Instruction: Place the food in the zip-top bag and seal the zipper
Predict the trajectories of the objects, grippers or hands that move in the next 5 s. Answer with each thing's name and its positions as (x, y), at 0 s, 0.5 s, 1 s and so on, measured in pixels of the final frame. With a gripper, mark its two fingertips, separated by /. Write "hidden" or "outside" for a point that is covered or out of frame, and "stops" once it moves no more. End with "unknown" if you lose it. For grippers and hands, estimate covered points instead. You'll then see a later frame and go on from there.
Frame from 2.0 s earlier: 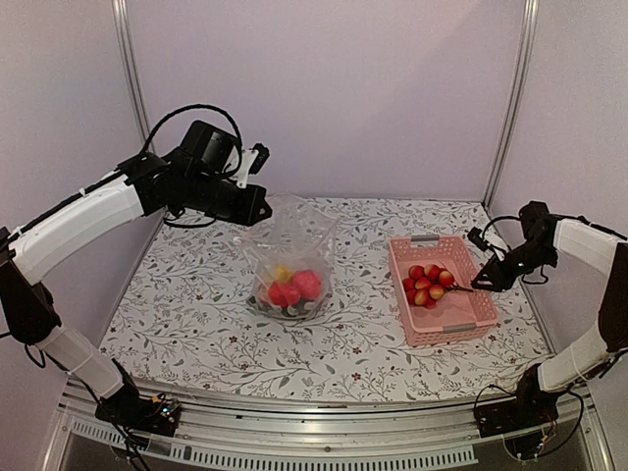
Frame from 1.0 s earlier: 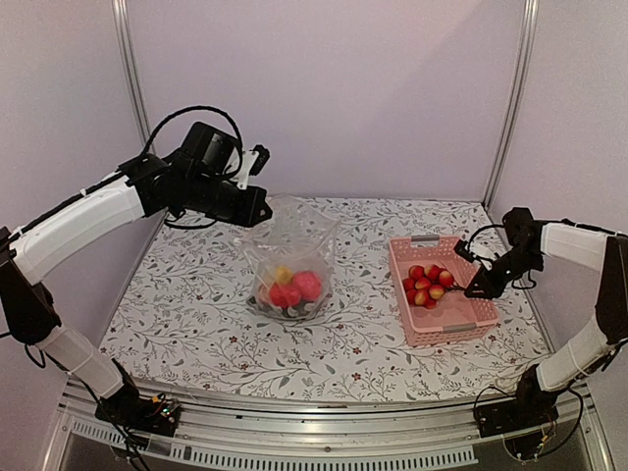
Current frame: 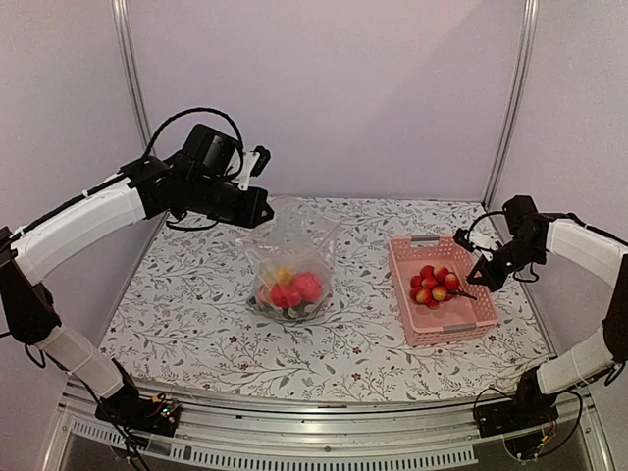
bunch of red lychees: (435, 287) (435, 287) (439, 281) (443, 228) (422, 173) (362, 184) (338, 203) (320, 218) (316, 225) (310, 243) (308, 257)
clear zip-top bag: (291, 261) (292, 261) (294, 260) (302, 252) (310, 244) (310, 244) (309, 245) stops
robot's left gripper: (273, 216)/(273, 216) (274, 215)/(274, 215) (276, 216)/(276, 216) (293, 208)/(293, 208) (297, 201)/(297, 201) stops
robot's right gripper: (469, 280)/(470, 280) (470, 301)/(475, 292) (470, 299)/(471, 297) (481, 239)/(482, 238) (471, 175)/(472, 174) (411, 189)/(411, 187) (373, 204)/(373, 202) (361, 223)/(361, 221) (354, 227)/(354, 225) (344, 236)/(345, 228) (340, 239)/(342, 219)

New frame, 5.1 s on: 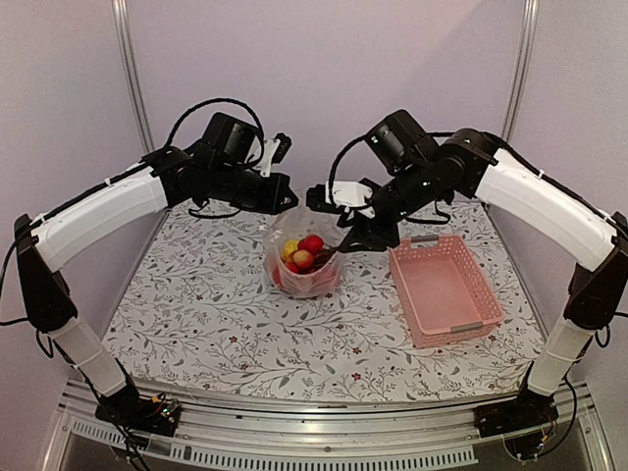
bunch of red lychees: (308, 258) (307, 261) (308, 263) (334, 284) (336, 285) (335, 284) (331, 283) stops
clear zip-top bag: (305, 247) (304, 248) (305, 250) (329, 277) (331, 277) (332, 276) (334, 273) (332, 273) (334, 274) (334, 278) (336, 280)
robot's left gripper: (297, 203)/(297, 203) (297, 204)/(297, 204) (282, 198)/(295, 200) (236, 223)/(255, 234) (274, 243)/(286, 252) (293, 237)/(294, 239) (286, 228)/(286, 228) (283, 223)/(283, 223) (278, 222)/(284, 227) (290, 231)/(293, 237) (296, 238)/(296, 238)
robot's right gripper: (340, 252)/(339, 229) (313, 291)/(308, 265) (305, 270)/(305, 269) (342, 257)/(342, 257) (347, 257)/(347, 257) (348, 258)/(347, 245) (319, 262)/(320, 241) (305, 255)/(309, 233) (297, 230)/(297, 229) (298, 236)/(298, 236) (302, 238)/(303, 235)

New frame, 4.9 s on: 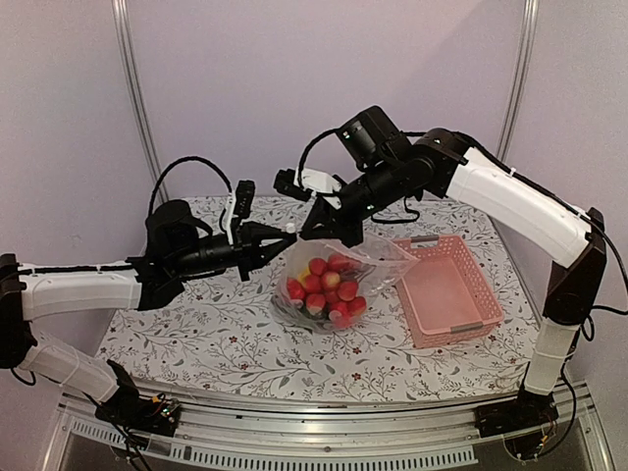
bunch of red lychees: (329, 286) (329, 286) (329, 286) (327, 287) (326, 287) (319, 286) (308, 284) (297, 282) (297, 281) (299, 277) (309, 256)
clear zip-top bag: (336, 281) (336, 279) (335, 281) (333, 281) (332, 281) (325, 280) (312, 278) (299, 277) (299, 276) (301, 272) (308, 248)
robot's left gripper: (296, 238)/(296, 238) (296, 238)/(296, 238) (297, 240)/(297, 240) (297, 239)/(297, 239) (297, 239)/(297, 239) (285, 231)/(285, 231) (265, 230)/(265, 230) (257, 228)/(257, 228) (255, 227)/(255, 227) (253, 226)/(253, 226) (269, 177)/(269, 177)
robot's right gripper: (302, 237)/(302, 236) (302, 227)/(304, 204) (294, 237)/(294, 221) (294, 235)/(294, 226) (293, 234)/(293, 231) (298, 228)/(298, 225) (338, 240)/(338, 238) (372, 246)/(372, 244) (378, 247)/(378, 245) (380, 246)/(380, 244) (367, 189)/(368, 187)

